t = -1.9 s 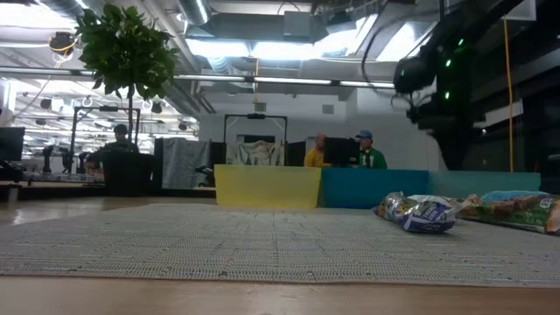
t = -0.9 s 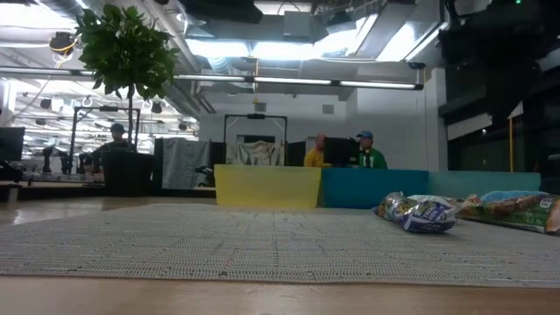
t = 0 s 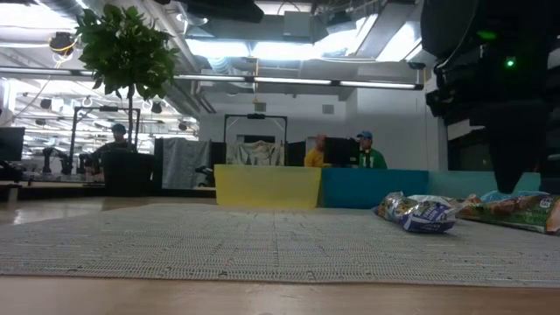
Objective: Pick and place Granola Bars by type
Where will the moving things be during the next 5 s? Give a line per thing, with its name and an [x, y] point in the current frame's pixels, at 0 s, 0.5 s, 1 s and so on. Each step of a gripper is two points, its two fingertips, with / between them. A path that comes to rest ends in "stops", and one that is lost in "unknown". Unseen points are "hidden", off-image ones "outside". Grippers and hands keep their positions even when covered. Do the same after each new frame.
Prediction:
light blue and orange granola bar: [509, 200] [509, 200] [504, 200] [514, 197] [503, 155] [465, 67] [447, 30] [449, 50] [453, 106] [458, 142] [466, 162]
robot's right gripper: [511, 197]/[516, 181] [548, 241]/[548, 222] [529, 226]/[531, 218] [547, 224]/[547, 223] [535, 188]/[535, 188] [439, 59]/[439, 60] [427, 23]/[428, 24] [438, 56]/[439, 56] [445, 113]/[446, 112] [445, 152]/[446, 152] [467, 172]/[468, 172]

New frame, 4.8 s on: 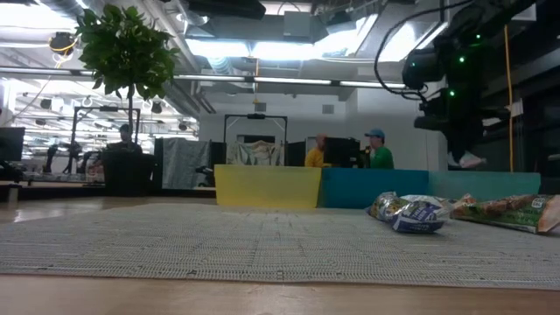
robot's left gripper: [262, 13]/[251, 3] [272, 24]/[261, 17] [271, 22]/[259, 14] [271, 22]/[259, 14] [271, 22]/[259, 14] [270, 22]/[259, 13] [269, 22]/[257, 11] [266, 27]/[254, 16] stops
robot's right gripper: [459, 164]/[461, 164] [464, 174]/[467, 173] [460, 174]/[465, 174] [454, 175]/[467, 174] [429, 155]/[442, 155] [401, 123]/[411, 125] [401, 110]/[409, 114] [463, 96]/[463, 107] [504, 79]/[491, 97] [536, 173]/[520, 175] [504, 182]/[499, 180]

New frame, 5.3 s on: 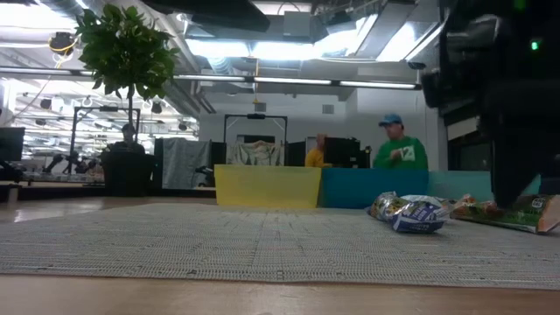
green granola bar: [507, 213] [510, 214] [509, 211] [492, 145] [435, 47] [430, 35] [398, 38] [373, 36] [361, 26] [348, 17] [343, 16]
robot's left gripper: [266, 26]/[253, 17] [266, 26]/[253, 17] [266, 26]/[253, 17] [266, 26]/[253, 17] [269, 31]/[258, 21] outside outside [327, 11]/outside [329, 6]/outside outside outside
robot's right gripper: [504, 211]/[501, 198] [511, 238]/[504, 217] [510, 224]/[509, 219] [493, 156]/[492, 154] [430, 51]/[430, 51] [423, 45]/[423, 45] [393, 54]/[391, 53] [368, 41]/[366, 41] [371, 24]/[370, 24] outside outside

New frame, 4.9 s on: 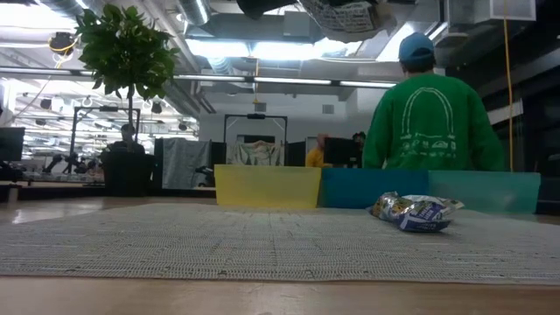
green granola bar: [345, 17] [338, 16] [332, 18] [322, 43] [297, 46] [277, 64] [252, 99] [250, 133] [247, 166] [245, 198] [245, 198]
robot's left gripper: outside outside outside [322, 8]/[322, 7] [303, 19]/[303, 19] [280, 44]/[281, 44] [259, 91]/[259, 91] [262, 146]/[262, 146] [258, 153]/[260, 154] [297, 111]/[301, 115] [327, 82]/[323, 87]
robot's right gripper: outside [325, 3]/[325, 3] [321, 8]/[321, 7] outside outside [393, 13]/[392, 14] outside outside outside outside outside

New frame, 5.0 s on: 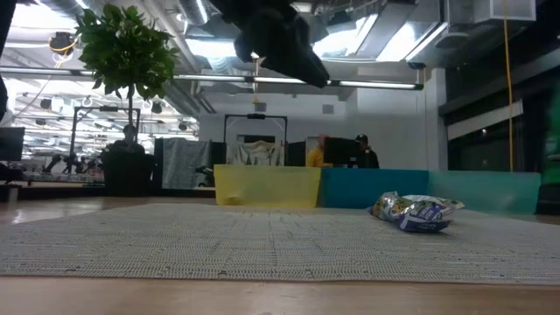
light blue and white granola bar: [426, 206] [426, 206] [426, 206] [426, 206] [426, 206] [423, 206] [420, 207] [418, 204] [410, 193] [388, 176] [361, 157]
robot's left gripper: [327, 82]/[323, 87] [343, 146]/[329, 165] [376, 141]/[360, 164] [371, 115]/[359, 142] [352, 119]/[341, 145] [324, 99]/[316, 119] [298, 47]/[295, 62] [287, 48]/[286, 62] [276, 59]/[275, 73] [265, 62]/[264, 76] [242, 50]/[243, 64]
robot's right gripper: outside outside [391, 3]/[386, 11] [426, 81]/[417, 87] [430, 131]/[427, 140] [427, 186]/[433, 188] [418, 218]/[428, 213] [421, 216]/[426, 214] [422, 215]/[423, 214] [388, 165]/[390, 164] [360, 156]/[362, 154]

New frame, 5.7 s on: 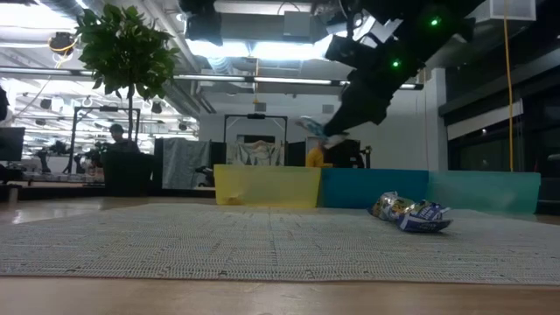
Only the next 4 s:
light blue and white granola bar: [322, 131] [307, 123] [291, 114] [280, 112] [274, 118] [269, 124] [267, 144] [266, 172] [266, 194]
robot's left gripper: [220, 33]/[222, 46] [212, 32]/[213, 46] [206, 37]/[207, 50] [203, 38]/[204, 52] [203, 38]/[205, 52] [203, 39]/[205, 52] [203, 40]/[206, 52] [204, 41]/[207, 53] [206, 44]/[208, 56]
robot's right gripper: [326, 137]/[327, 135] [318, 142]/[319, 141] [295, 123]/[294, 124] [296, 89]/[295, 90] [304, 70]/[304, 71] [282, 99]/[282, 101] [269, 147]/[269, 148] [269, 149]/[270, 151] [273, 156]/[273, 160]

